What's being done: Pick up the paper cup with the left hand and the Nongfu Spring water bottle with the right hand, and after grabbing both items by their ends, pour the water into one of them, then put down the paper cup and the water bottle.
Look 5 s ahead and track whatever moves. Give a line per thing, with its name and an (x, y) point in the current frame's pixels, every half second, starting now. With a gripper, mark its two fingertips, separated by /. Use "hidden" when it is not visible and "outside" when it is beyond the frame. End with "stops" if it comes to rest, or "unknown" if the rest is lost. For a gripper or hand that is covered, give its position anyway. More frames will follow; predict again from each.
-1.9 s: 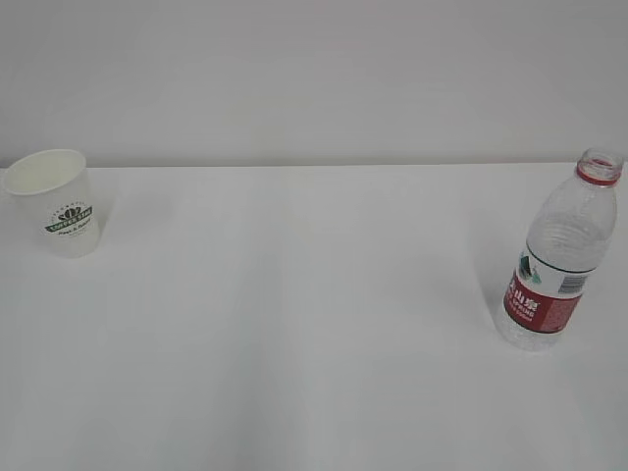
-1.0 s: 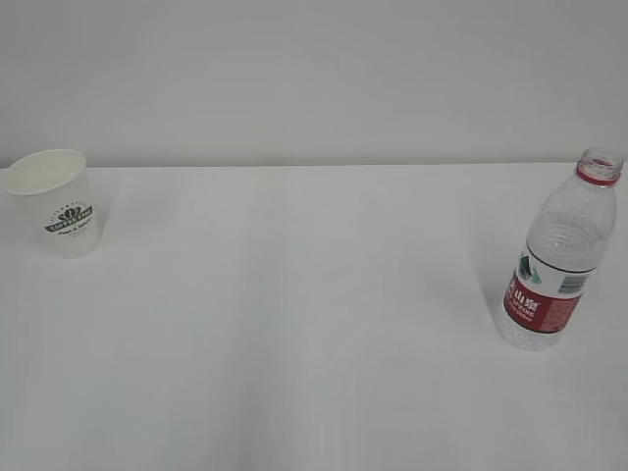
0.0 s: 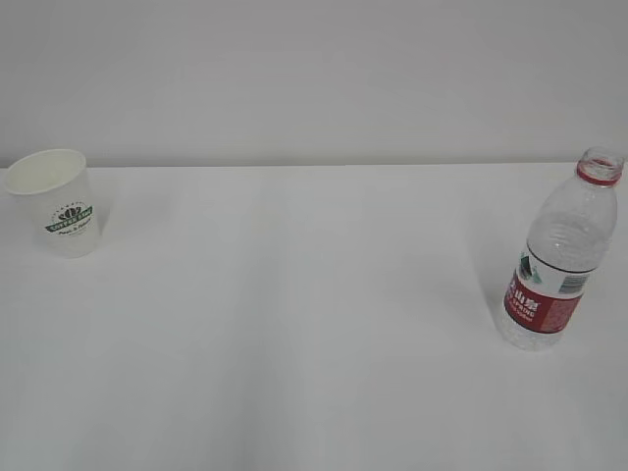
robot's left gripper: outside outside outside outside outside outside outside outside outside outside/(4, 318) outside/(16, 318)
robot's right gripper: outside outside outside outside outside outside outside outside (626, 255)/outside (607, 271)/outside (608, 326)/outside

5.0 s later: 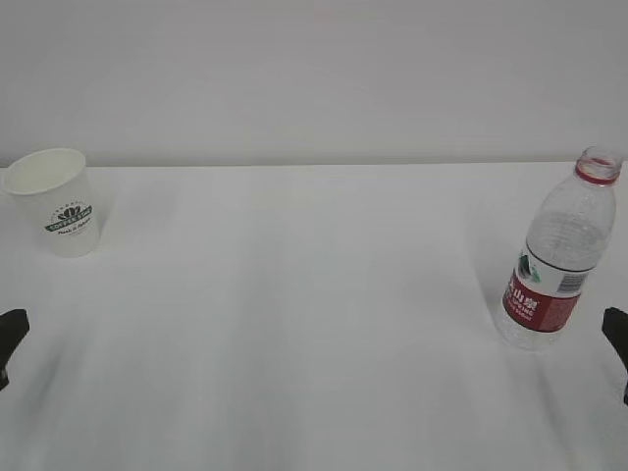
robot's left gripper: outside/(16, 318) outside/(28, 317) outside/(29, 318) outside/(31, 318) outside/(35, 316) outside/(48, 323) outside/(55, 327) (4, 321)/(61, 329) (11, 322)/(67, 333) stops
robot's right gripper: (608, 326)/outside (561, 311)/(617, 290) (526, 325)/(576, 303) (547, 311)/(600, 295) (546, 314)/(607, 297) (532, 345)/(590, 322) (547, 347)/(608, 326) (539, 320)/(599, 303) (526, 326)/(585, 310) (521, 307)/(580, 294) (509, 294)/(566, 284)

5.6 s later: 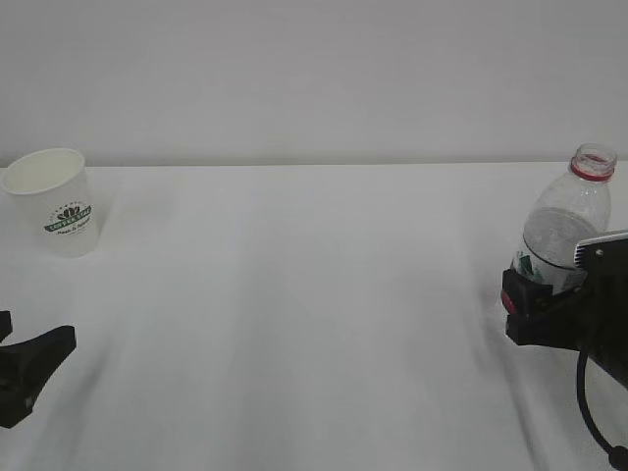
clear water bottle with red label: (555, 246) (565, 231) (576, 217) (590, 194) (584, 194) (579, 196) stops
robot's left gripper: (15, 323)/(67, 334) (15, 323)/(67, 333) (15, 323)/(67, 333) (12, 322)/(64, 332) outside/(53, 307) (5, 272)/(69, 278) outside/(60, 255) outside/(49, 256) (12, 240)/(62, 242) (9, 236)/(54, 237) (14, 246)/(64, 250)
robot's right gripper: (508, 285)/(557, 276) (509, 288)/(555, 278) (518, 276)/(566, 264) (537, 229)/(589, 217) (528, 234)/(579, 217) stops

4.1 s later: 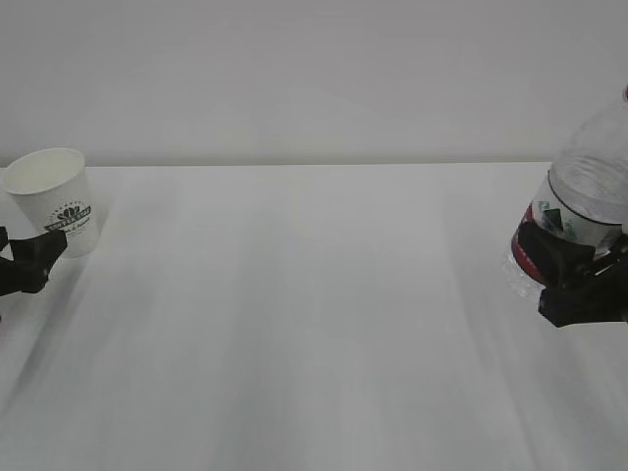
white paper cup with green logo: (56, 201) (56, 201) (56, 201) (56, 201) (55, 200) (54, 197) (55, 194) (61, 192) (76, 189) (79, 195) (67, 211)
robot's left gripper: (11, 237)/(61, 239) (9, 236)/(54, 237) (14, 247)/(65, 251) (13, 209)/(64, 214) (26, 232)/(75, 233) (39, 226)/(85, 227) (42, 213)/(87, 213) (57, 215)/(94, 217) (83, 214)/(116, 220) (85, 211)/(117, 222) (68, 214)/(103, 227)

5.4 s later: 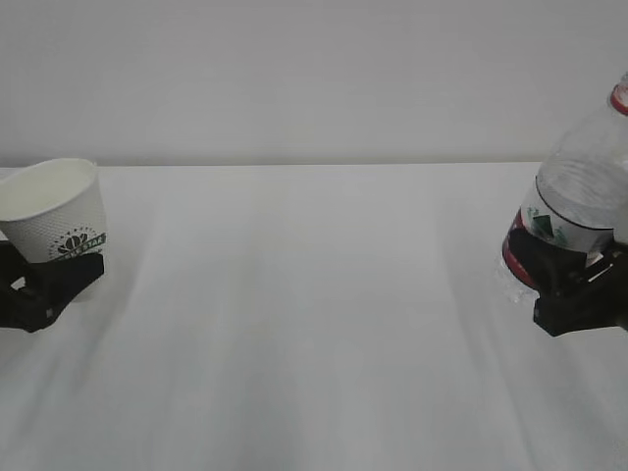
white paper cup with green logo: (58, 224) (77, 248) (137, 263) (195, 270) (252, 278) (296, 284) (316, 306) (330, 331) (347, 320) stops
clear water bottle with red label: (573, 195) (567, 195) (566, 196) (566, 196) (566, 196) (565, 197) (562, 199) (558, 201) (557, 201) (549, 194) (533, 181)
robot's left gripper: (62, 244)/(98, 256) (79, 271)/(113, 286) (140, 278)/(169, 303) (199, 307)/(224, 344) (255, 289)/(278, 335) (305, 287)/(327, 342) (325, 305)/(346, 364) (332, 337)/(352, 397) (346, 325)/(366, 385) stops
robot's right gripper: (517, 241)/(566, 222) (510, 245)/(558, 224) (508, 246)/(555, 225) (508, 246)/(555, 225) (508, 246)/(555, 225) (508, 248)/(555, 226) (505, 251)/(552, 228) (500, 254)/(546, 230) (499, 256)/(545, 231) (490, 250)/(535, 224) (476, 240)/(519, 212)

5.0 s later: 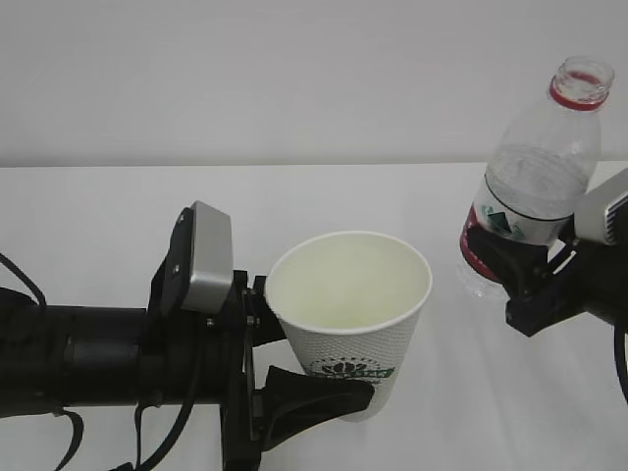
clear water bottle with red label: (532, 180) (515, 158) (502, 150) (490, 143) (475, 135) (452, 124) (439, 109) (423, 95) (404, 83) (394, 97) (391, 108)
robot's right gripper: (474, 240)/(517, 212) (459, 222)/(499, 192) (446, 207)/(484, 173) (439, 214)/(475, 178) (431, 196)/(466, 157) (407, 188)/(440, 146) (404, 182)/(435, 137) (401, 176)/(429, 126) (383, 149)/(411, 95) (376, 162)/(400, 105) (379, 157)/(400, 98)

